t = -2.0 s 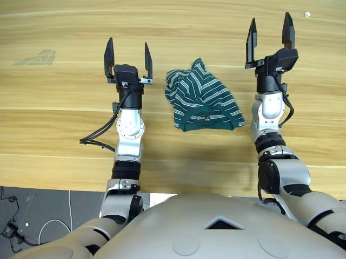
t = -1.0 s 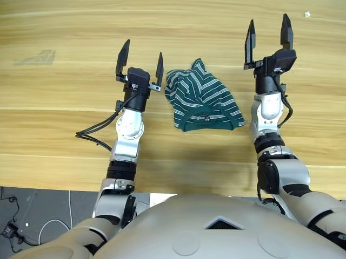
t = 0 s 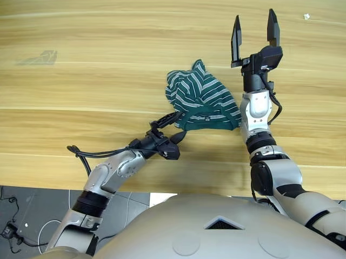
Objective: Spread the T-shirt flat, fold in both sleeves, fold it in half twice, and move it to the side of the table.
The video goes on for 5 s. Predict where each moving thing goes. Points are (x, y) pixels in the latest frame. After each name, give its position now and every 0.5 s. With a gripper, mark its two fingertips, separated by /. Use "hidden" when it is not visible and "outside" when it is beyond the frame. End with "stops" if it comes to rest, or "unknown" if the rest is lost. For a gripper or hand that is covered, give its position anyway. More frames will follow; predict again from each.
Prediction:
green striped T-shirt: (202, 99) (202, 99) (202, 99) (202, 99) (202, 99) (202, 99) (202, 99) (201, 97) (199, 95) (198, 93) (197, 93)
left gripper: (182, 112)/(187, 131) (184, 116)/(187, 129) (186, 113)/(188, 119) (187, 111)/(188, 113) (181, 127)/(183, 129) (169, 126)/(170, 128) (174, 117)/(176, 128) (180, 118)/(183, 130) (187, 121)/(190, 134) (194, 125)/(198, 137) (179, 115)/(187, 126)
right gripper: (238, 15)/(271, 9) (238, 15)/(271, 9) (238, 15)/(271, 9) (238, 15)/(271, 9) (271, 25)/(315, 5) (248, 135)/(254, 113) (237, 131)/(242, 113) (232, 120)/(235, 106) (229, 107)/(230, 98) (227, 94)/(225, 90) (226, 95)/(225, 91)

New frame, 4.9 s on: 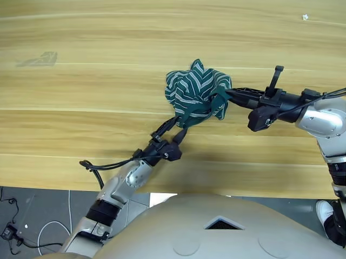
green striped T-shirt: (197, 93) (198, 92) (197, 94) (197, 94) (197, 94) (197, 93) (196, 93) (194, 94) (197, 91) (195, 71) hidden
left gripper: (179, 116)/(187, 128) (180, 113)/(185, 117) (183, 110)/(184, 112) (181, 116)/(188, 125) (180, 115)/(191, 129) (180, 106)/(187, 120) (176, 107)/(178, 114) (158, 104)/(159, 107) (151, 66)/(151, 69) (148, 27)/(148, 30) outside
right gripper: (226, 94)/(225, 91) (225, 96)/(224, 92) (224, 96)/(223, 92) (223, 95)/(222, 91) (223, 96)/(222, 92) (223, 96)/(222, 93) (223, 95)/(222, 92) (227, 96)/(227, 92) (248, 88)/(248, 84) (269, 34)/(269, 30) outside

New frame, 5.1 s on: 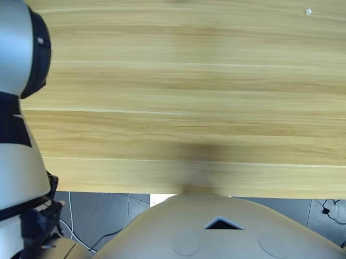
green striped T-shirt: hidden (197, 50) (188, 90) (185, 111) (185, 113) (185, 114) (187, 116) (187, 117) (185, 116) stops
left gripper: outside (170, 92)/(170, 94) (157, 139)/(157, 143) (153, 147)/(149, 169) (148, 121)/(144, 147) (134, 105)/(134, 128) (123, 107)/(126, 129) (124, 109)/(128, 130) (119, 108)/(127, 126) (73, 92)/(101, 97) (78, 118)/(105, 116)
right gripper: outside (230, 94)/(230, 91) (233, 132)/(233, 125) (242, 149)/(241, 134) (242, 140)/(241, 121) (247, 137)/(244, 119) (260, 135)/(257, 118) (262, 135)/(258, 118) (261, 122)/(261, 104) (262, 79)/(276, 55) (285, 31)/(312, 14)

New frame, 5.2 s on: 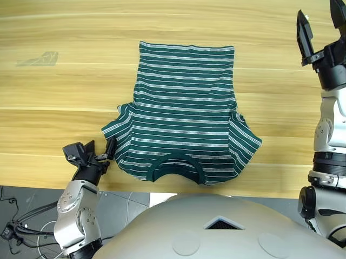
left gripper: (94, 140)/(114, 137) (101, 133)/(115, 131) (116, 130)/(126, 129) (133, 129)/(140, 129) (152, 131)/(158, 134) (146, 122)/(158, 128) (64, 72)/(88, 78) (68, 79)/(92, 84) (73, 83)/(96, 88) (80, 87)/(102, 92) (88, 91)/(108, 95)
right gripper: (300, 10)/(332, 0) (288, 14)/(319, 0) (279, 21)/(308, 5) (270, 28)/(297, 11) (264, 35)/(289, 18) (259, 55)/(279, 39) (254, 116)/(263, 107) (253, 146)/(259, 137) (250, 146)/(252, 143) (228, 146)/(229, 143) (205, 146)/(206, 142)

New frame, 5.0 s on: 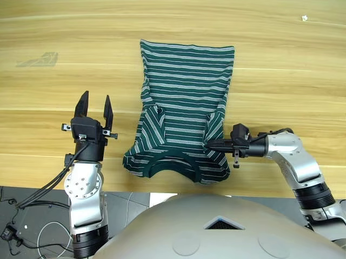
green striped T-shirt: (183, 112) (183, 112) (183, 112) (183, 112) (183, 112) (183, 112) (181, 115) (184, 124) (192, 118) (190, 91) (190, 83)
left gripper: (88, 91)/(108, 95) (97, 93)/(116, 98) (98, 96)/(115, 106) (116, 146)/(114, 154) (128, 150)/(125, 158) (136, 154)/(132, 160) (138, 163)/(137, 166) (137, 171)/(136, 174) (131, 130)/(131, 134) (133, 60)/(134, 64) (123, 35)/(132, 41)
right gripper: (205, 146)/(206, 142) (200, 151)/(200, 145) (218, 135)/(224, 110) (237, 172)/(234, 159) (230, 174)/(227, 159) (224, 173)/(222, 162) (227, 167)/(226, 162) (246, 167)/(245, 162) (254, 135)/(254, 130) (244, 70)/(245, 65) (246, 60)/(250, 54)

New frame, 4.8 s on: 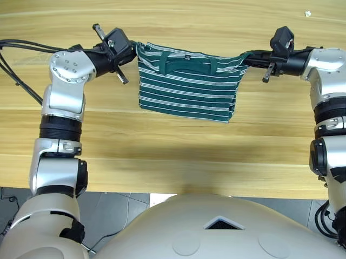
green striped T-shirt: (189, 84) (190, 83) (190, 83) (189, 85) (186, 94) (183, 107) (181, 118) (179, 114) (198, 100) (208, 98) (216, 96)
left gripper: (136, 43)/(137, 47) (103, 22)/(124, 32) (128, 17)/(156, 41) (135, 29)/(162, 56) (124, 30)/(155, 57) (111, 14)/(149, 45) (95, 0)/(142, 30) (94, 10)/(143, 37) (110, 17)/(156, 43) (136, 34)/(172, 64) (156, 47)/(185, 81)
right gripper: (243, 60)/(244, 54) (250, 61)/(257, 52) (228, 66)/(242, 40) (214, 83)/(224, 50) (206, 103)/(212, 68) (198, 118)/(203, 81) (188, 122)/(193, 81) (157, 88)/(154, 57) (185, 70)/(190, 36) (210, 60)/(224, 21) (229, 51)/(252, 9)

